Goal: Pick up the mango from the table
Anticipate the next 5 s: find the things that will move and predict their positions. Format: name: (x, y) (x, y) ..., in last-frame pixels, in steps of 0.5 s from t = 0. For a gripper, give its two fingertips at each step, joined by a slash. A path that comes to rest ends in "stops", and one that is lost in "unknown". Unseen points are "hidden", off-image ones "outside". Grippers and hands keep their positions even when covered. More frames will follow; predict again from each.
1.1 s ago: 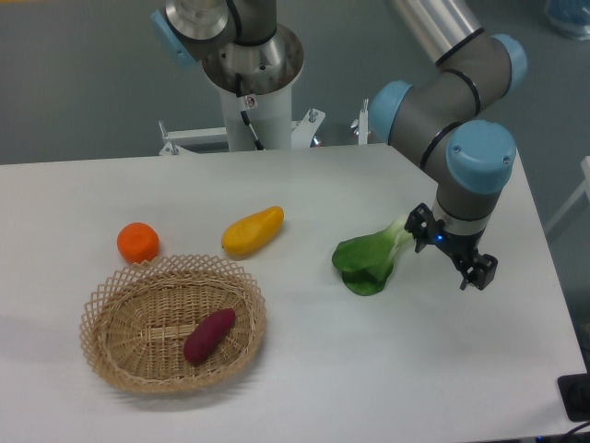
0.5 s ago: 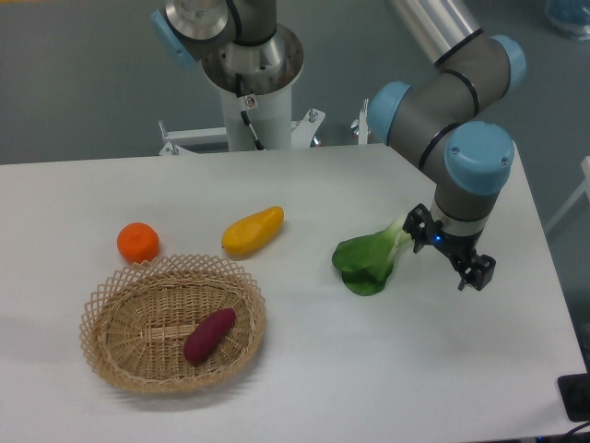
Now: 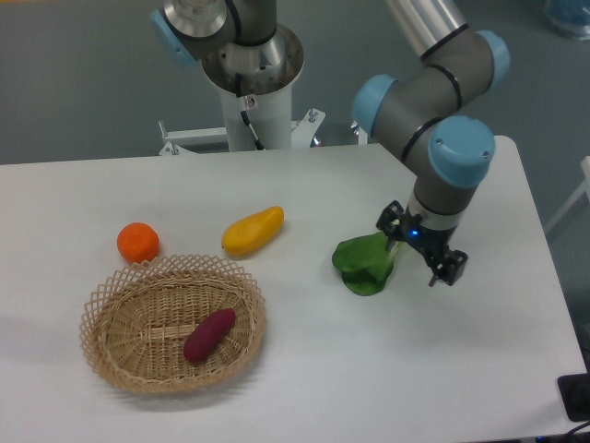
yellow mango: (253, 232) (253, 232) (253, 232) (253, 232) (253, 232) (253, 232) (253, 232) (253, 232) (256, 235) (285, 247) (325, 257)
gripper: (435, 281)/(394, 249) (375, 277)/(339, 243) (312, 251)/(283, 215) (277, 251)/(248, 215) (266, 248)/(238, 213) (262, 251)/(235, 216) (260, 252)/(232, 218) (257, 251)/(235, 226) (255, 251)/(240, 233) (287, 263)/(269, 245) (327, 271)/(306, 254)

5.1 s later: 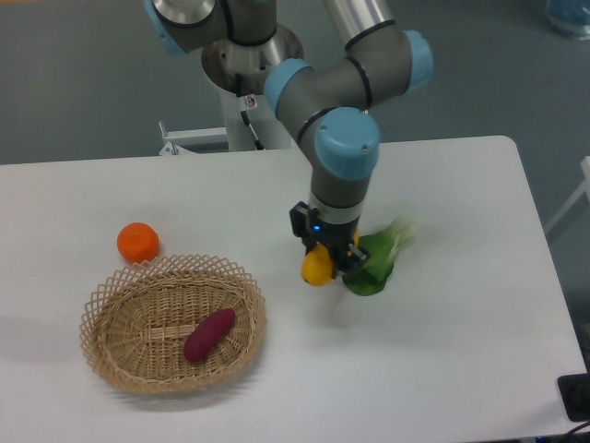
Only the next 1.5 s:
yellow mango: (329, 258) (369, 269) (389, 280) (400, 287)
gripper: (333, 272)/(312, 255) (375, 282)/(353, 268) (398, 293)/(376, 278) (409, 301)/(385, 285)

